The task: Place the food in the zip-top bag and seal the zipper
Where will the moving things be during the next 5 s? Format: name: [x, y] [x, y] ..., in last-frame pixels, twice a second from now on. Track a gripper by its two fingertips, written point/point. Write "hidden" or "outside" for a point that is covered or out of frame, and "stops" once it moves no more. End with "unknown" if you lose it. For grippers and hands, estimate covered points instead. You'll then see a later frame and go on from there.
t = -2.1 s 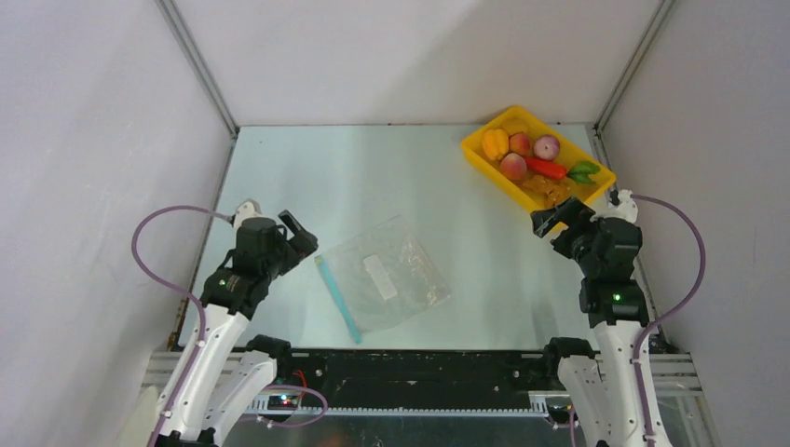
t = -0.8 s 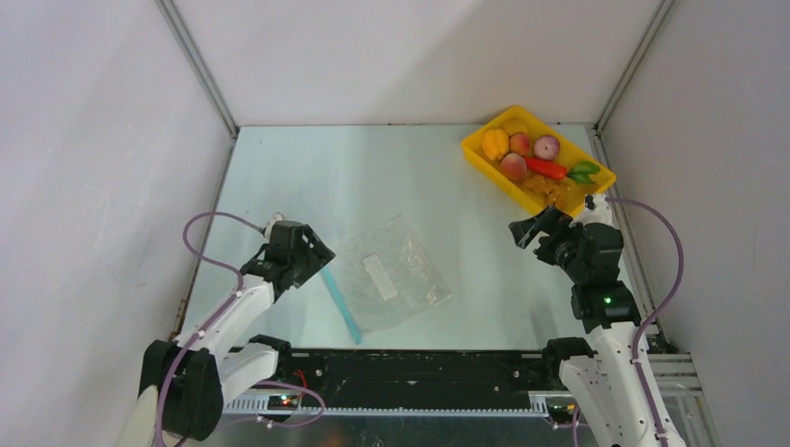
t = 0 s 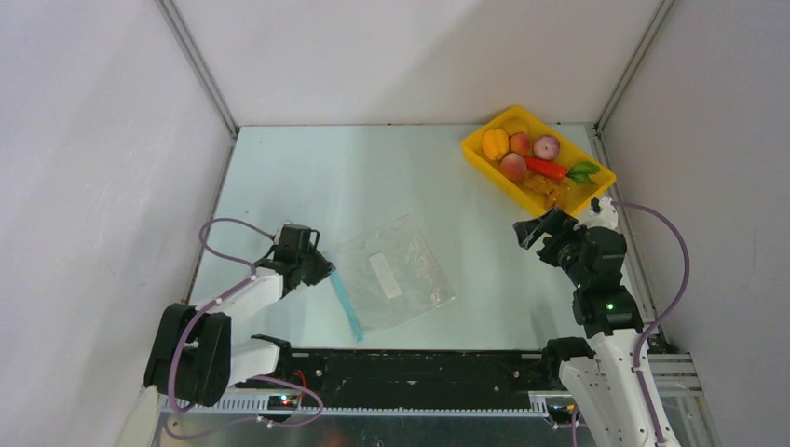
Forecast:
clear zip-top bag with blue zipper: [388, 278] [392, 278] [399, 283] [406, 284] [410, 283] [413, 281] [417, 278] [418, 262] [418, 241] stops
left gripper: [327, 264]/[332, 270] [331, 264]/[335, 271] [341, 264]/[343, 272] [348, 263]/[350, 269] [353, 263]/[354, 269] [355, 264]/[356, 270] [357, 263]/[357, 269] [347, 232]/[365, 248] [335, 191]/[378, 220] [365, 188]/[398, 222] [373, 197]/[400, 232]
right gripper: [516, 228]/[539, 256] [499, 239]/[522, 264] [411, 291]/[429, 305] [366, 293]/[384, 312] [366, 288]/[386, 315] [368, 288]/[387, 316] [372, 289]/[387, 312] [386, 272]/[395, 288] [402, 247]/[409, 259] stops

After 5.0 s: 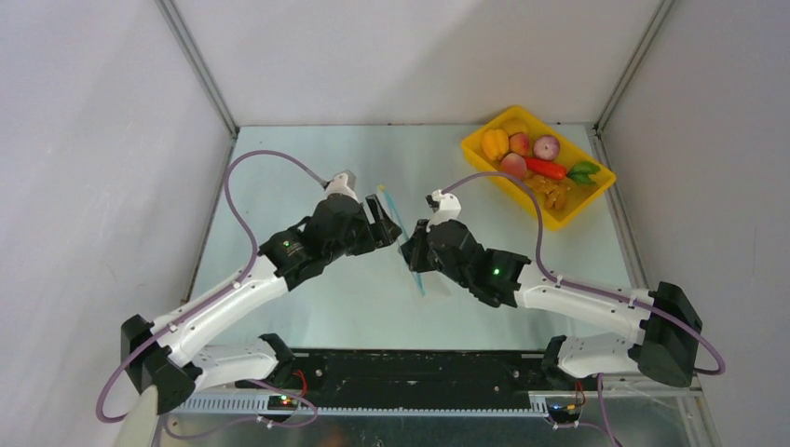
clear zip-top bag with blue zipper: [418, 243] [407, 233] [394, 220] [388, 224] [389, 241] [402, 238] [407, 229] [395, 209] [392, 222] [389, 234] [385, 235]
left gripper: [373, 196]/[400, 232] [372, 204]/[387, 229] [370, 211]/[372, 223] [378, 216]/[374, 223] [394, 222]/[391, 228] [396, 231]/[392, 237] [386, 233]/[382, 239] [368, 219]/[364, 225] [375, 225]/[371, 230] [383, 230]/[378, 235] [386, 227]/[381, 232]
right gripper: [402, 249]/[409, 262] [410, 244]/[413, 256] [419, 237]/[419, 249] [420, 236]/[418, 248] [414, 234]/[415, 247] [420, 219]/[423, 231] [420, 215]/[426, 227] [411, 219]/[422, 232] [408, 219]/[420, 233] [406, 219]/[418, 233] [430, 203]/[447, 218]

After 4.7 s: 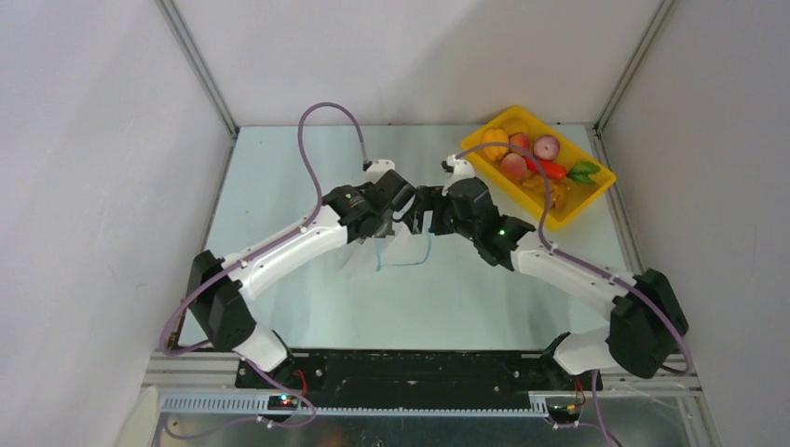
clear zip-top bag with blue zipper: [388, 240] [383, 231] [379, 225] [378, 223] [378, 222] [377, 222] [374, 224] [375, 225] [377, 227] [381, 234] [384, 239]
yellow plastic bin: [538, 165] [538, 165] [538, 165] [538, 165] [538, 165] [537, 167] [519, 184] [500, 205] stops
pink peach: [513, 165] [513, 165] [513, 166] [513, 167] [514, 169] [511, 170] [496, 191] [476, 214] [454, 208] [424, 225] [391, 240]
yellow bell pepper: [495, 143] [495, 143] [495, 143] [494, 143] [494, 143] [494, 144] [473, 166] [449, 198] stops
orange-red peach: [520, 144] [520, 144] hidden hidden hidden hidden [492, 165] [474, 189] hidden hidden hidden
purple onion: [546, 147] hidden hidden hidden hidden hidden hidden hidden hidden hidden [499, 182]
red carrot with green leaves: [562, 170] [562, 170] [562, 170] [562, 170] [562, 170] [562, 170] [544, 181] [518, 202] stops
golden-brown knobbly food piece: [546, 189] [546, 189] [546, 193] [545, 193] [544, 193] [543, 194] [536, 210] [524, 228] stops
small yellow potato: [516, 127] [516, 127] [516, 127] [516, 127] [516, 127] [514, 127] [490, 145] [458, 173] [458, 174] hidden hidden
left gripper: [388, 232]/[383, 237] [385, 222]/[380, 228] [383, 214]/[378, 220] [382, 211]/[377, 217] [381, 210]/[377, 216] [382, 212]/[377, 218] [382, 214]/[377, 221] [381, 214]/[376, 220] [383, 217]/[378, 224] [382, 225]/[377, 231] [382, 229]/[377, 235]
right gripper: [404, 219]/[420, 233] [457, 187]/[474, 203] [501, 157]/[521, 178] [501, 157]/[523, 177] [502, 156]/[526, 177] [499, 159]/[523, 182] [488, 180]/[510, 202] [466, 203]/[491, 220] [441, 197]/[465, 211] [409, 211]/[437, 223] [387, 221]/[419, 233]

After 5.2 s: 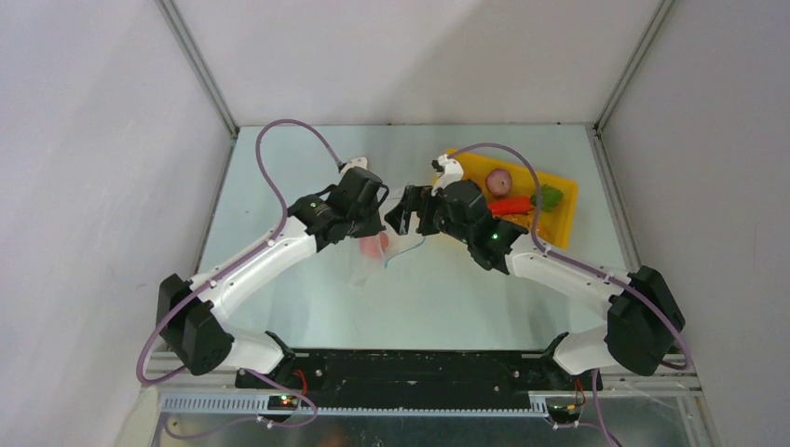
yellow bell pepper: [451, 201] [448, 201] [447, 202] [448, 203] [449, 204] [451, 205] [450, 206] [430, 207] [410, 207] [393, 213] [397, 241]
right gripper: [388, 221]/[421, 233] [428, 211]/[457, 225] [449, 205]/[475, 214] [445, 206]/[469, 205] [441, 206]/[464, 198] [441, 208]/[464, 199] [439, 210]/[463, 200] [421, 214]/[445, 201] [403, 218]/[427, 202] [385, 223]/[412, 208] [385, 226]/[417, 235]

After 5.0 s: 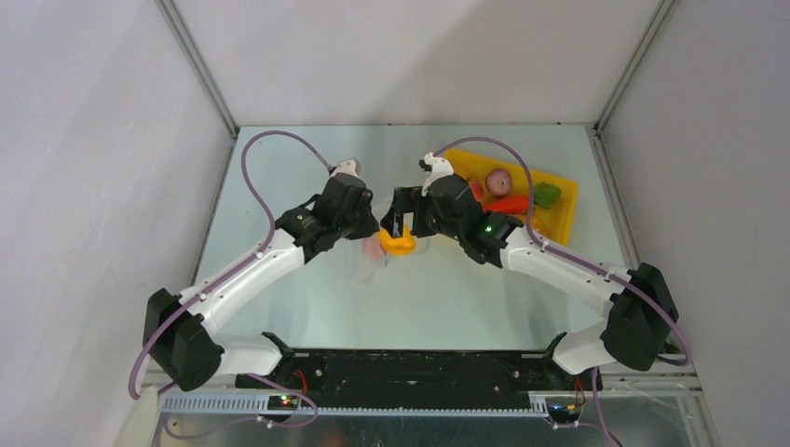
clear zip-top bag with blue zipper: [386, 240] [388, 244] [393, 240] [399, 236] [401, 239] [403, 243] stops
pink peach: [374, 247] [367, 254] [374, 254] [384, 253] [392, 257] [400, 262] stops
orange-red peach: [473, 190] [473, 190] [473, 190] [472, 190] [471, 190] [470, 190] [472, 187] [475, 183] [465, 181] [415, 204] [415, 249]
right gripper: [384, 226]/[416, 235] [394, 222]/[425, 233] [433, 219]/[460, 228] [456, 214]/[481, 223] [457, 204]/[482, 211] [458, 194]/[482, 199] [460, 190]/[484, 196] [464, 187]/[487, 193] [456, 187]/[476, 194] [410, 221]/[429, 197] [398, 230]/[420, 244]

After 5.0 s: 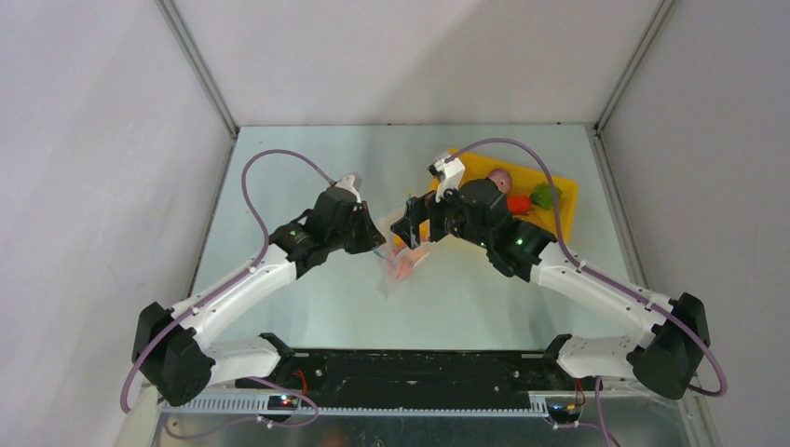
purple onion: [499, 182] hidden [499, 182] [499, 182] [496, 179] [487, 177] [479, 172] stops
red carrot with green leaves: [515, 202] [515, 202] [515, 202] [513, 202] [510, 197] [510, 190] [509, 187] [509, 188] [507, 189] [508, 191] [512, 195]
golden-brown knobbly food piece: [522, 226] hidden [522, 227] [520, 225] [517, 219] [516, 212] [514, 210] [514, 216] stops
right gripper: [397, 231]/[418, 245] [435, 210]/[457, 223] [484, 196]/[503, 215] [506, 193]/[524, 216] [506, 189]/[525, 214] [506, 182]/[523, 207] [505, 175]/[521, 197] [504, 176]/[519, 198] [502, 178]/[517, 199] [500, 180]/[515, 200] [506, 183]/[522, 202]

